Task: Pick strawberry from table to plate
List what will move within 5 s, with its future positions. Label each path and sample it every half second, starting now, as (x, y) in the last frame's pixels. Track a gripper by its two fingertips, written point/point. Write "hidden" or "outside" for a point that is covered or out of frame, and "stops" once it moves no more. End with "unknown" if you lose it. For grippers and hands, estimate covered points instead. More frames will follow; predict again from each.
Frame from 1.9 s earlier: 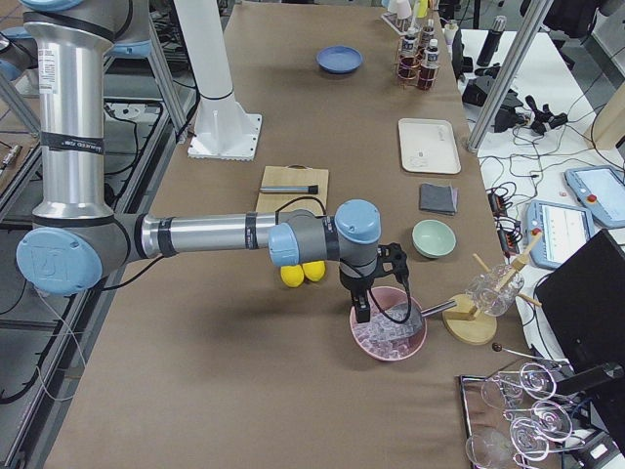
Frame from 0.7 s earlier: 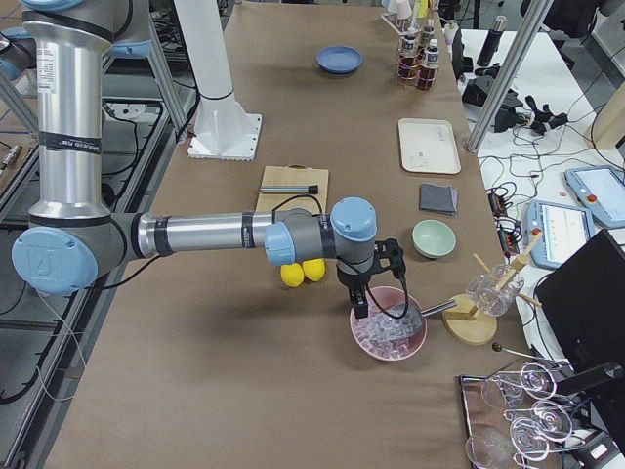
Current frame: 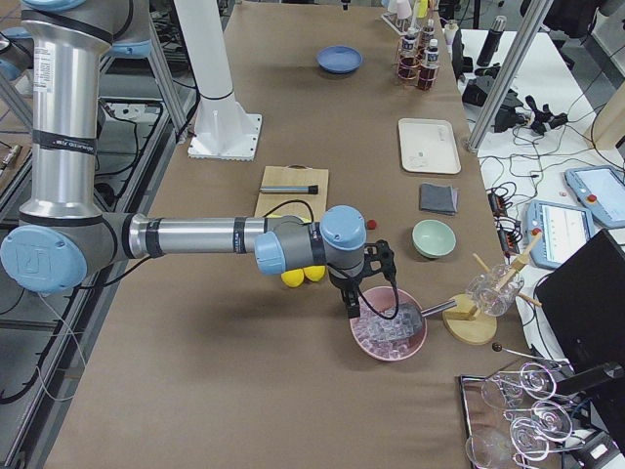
blue plate: (339, 60) (339, 60) (339, 60) (344, 66) (349, 73) (354, 83) (344, 112) (334, 127) (325, 136) stops
left gripper: (345, 10)/(345, 6) (344, 28)/(344, 24) (344, 46)/(344, 43) (347, 56)/(347, 52) (350, 63)/(350, 60) (352, 73)/(352, 70) (341, 98)/(341, 96) (332, 112)/(332, 109) (323, 121)/(323, 118) stops
right gripper: (353, 318)/(353, 310) (352, 317)/(351, 309) (351, 317)/(350, 309) (363, 299)/(362, 291) (377, 278)/(376, 270) (391, 256)/(390, 250) (391, 239)/(390, 233) (387, 233)/(385, 227) (380, 232)/(378, 225) (377, 231)/(375, 224) (375, 230)/(374, 223)

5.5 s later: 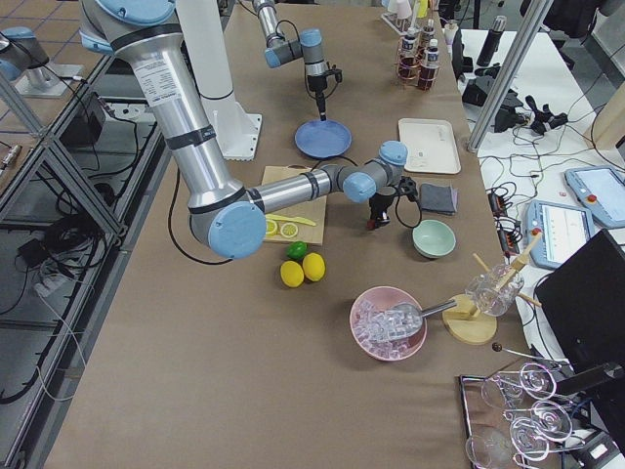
red strawberry: (371, 225) (358, 192) (344, 159) (333, 144) (325, 143) (316, 142) stops
left gripper: (323, 122)/(323, 117) (337, 98)/(337, 94) (351, 74)/(351, 70) (359, 61)/(359, 57) (362, 55)/(362, 51) (365, 50)/(365, 46) (367, 23)/(367, 19) outside outside outside outside
right gripper: (373, 229)/(372, 222) (359, 196)/(359, 190) (345, 163)/(345, 158) (336, 146)/(336, 141) (331, 142)/(331, 138) (325, 138)/(325, 134) (352, 159)/(353, 153) (370, 220)/(372, 214) (382, 294)/(385, 288) (381, 312)/(385, 306) (379, 316)/(384, 309)

